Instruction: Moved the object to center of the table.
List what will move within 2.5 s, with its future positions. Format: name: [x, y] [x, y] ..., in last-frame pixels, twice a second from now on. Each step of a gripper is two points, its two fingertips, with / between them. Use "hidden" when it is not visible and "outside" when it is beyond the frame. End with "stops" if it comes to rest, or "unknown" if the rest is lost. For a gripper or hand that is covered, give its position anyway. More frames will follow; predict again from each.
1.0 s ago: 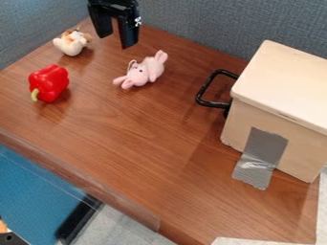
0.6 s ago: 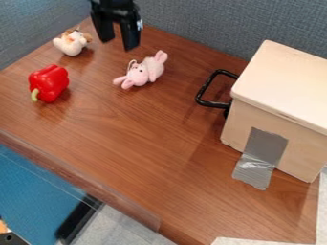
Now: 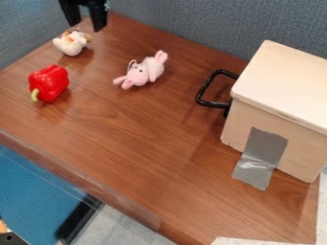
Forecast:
white and tan plush dog: [72, 42] [73, 42] [76, 43] [94, 46] [124, 49] [134, 79]
black robot gripper: [75, 24]/[100, 29] [55, 37]/[81, 45] [61, 53]/[86, 62] [77, 61]/[88, 65] [102, 68]/[109, 71] [105, 101]/[111, 104]

